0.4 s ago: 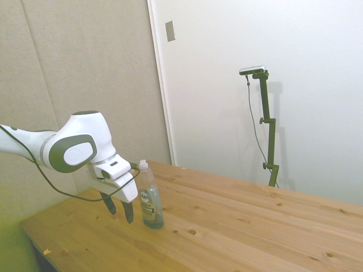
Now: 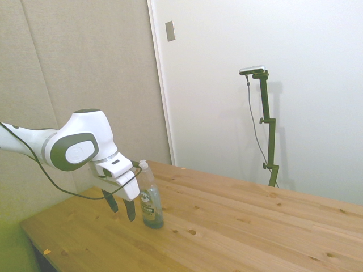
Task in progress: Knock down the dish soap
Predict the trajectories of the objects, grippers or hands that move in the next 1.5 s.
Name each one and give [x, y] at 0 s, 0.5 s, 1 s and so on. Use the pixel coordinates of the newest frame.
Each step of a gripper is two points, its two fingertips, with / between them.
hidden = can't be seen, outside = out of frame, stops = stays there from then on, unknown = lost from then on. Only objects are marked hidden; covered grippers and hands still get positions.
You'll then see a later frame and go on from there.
Dawn dish soap bottle: [150, 199] [150, 199] [150, 199] [156, 196]
robot gripper: [116, 212]/[132, 221] [121, 201]/[131, 208] [132, 199]/[136, 202] [149, 189]/[150, 190]

